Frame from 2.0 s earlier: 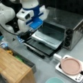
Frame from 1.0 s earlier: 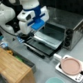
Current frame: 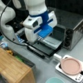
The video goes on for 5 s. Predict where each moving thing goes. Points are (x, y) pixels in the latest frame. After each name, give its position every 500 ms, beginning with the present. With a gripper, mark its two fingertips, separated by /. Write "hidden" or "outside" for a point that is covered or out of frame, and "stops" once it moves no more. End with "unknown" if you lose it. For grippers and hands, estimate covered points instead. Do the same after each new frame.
gripper: (40, 43)/(50, 36) (45, 51)/(55, 43) (47, 56)/(57, 48) (44, 62)/(54, 53) (45, 64)/(54, 55) (47, 69)/(56, 60) (47, 74)/(56, 64) (48, 77)/(57, 67) (49, 81)/(58, 71) (49, 82)/(58, 72) (49, 82)/(58, 72)

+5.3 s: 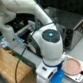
gripper: outside/(58, 73) outside/(58, 76) outside/(58, 79) outside/(58, 81) outside/(58, 82) outside/(59, 82) outside outside stops

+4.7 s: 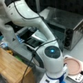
gripper: outside outside outside outside outside outside/(59, 82) outside/(61, 79) (64, 77)/(67, 73) (68, 69)/(71, 65) (71, 62)/(74, 58) (72, 60)/(75, 57)

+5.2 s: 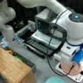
gripper: (72, 60)/(76, 57) (73, 61)/(76, 58) (73, 63)/(76, 60) (73, 64)/(76, 60) (73, 64)/(76, 61) (73, 65)/(76, 61) (73, 65)/(76, 61) (73, 65)/(76, 62) (71, 67)/(78, 60) (71, 68)/(78, 60) (71, 66)/(78, 58)

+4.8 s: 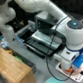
gripper: (71, 67)/(78, 59) (70, 63)/(78, 55) (68, 61)/(76, 53) (65, 64)/(72, 55) (60, 69)/(67, 60) (55, 75)/(62, 64) outside/(56, 72) outside/(52, 77) outside/(53, 79) outside outside

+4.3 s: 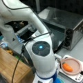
gripper: outside/(54, 82) outside outside outside outside outside outside outside outside outside outside

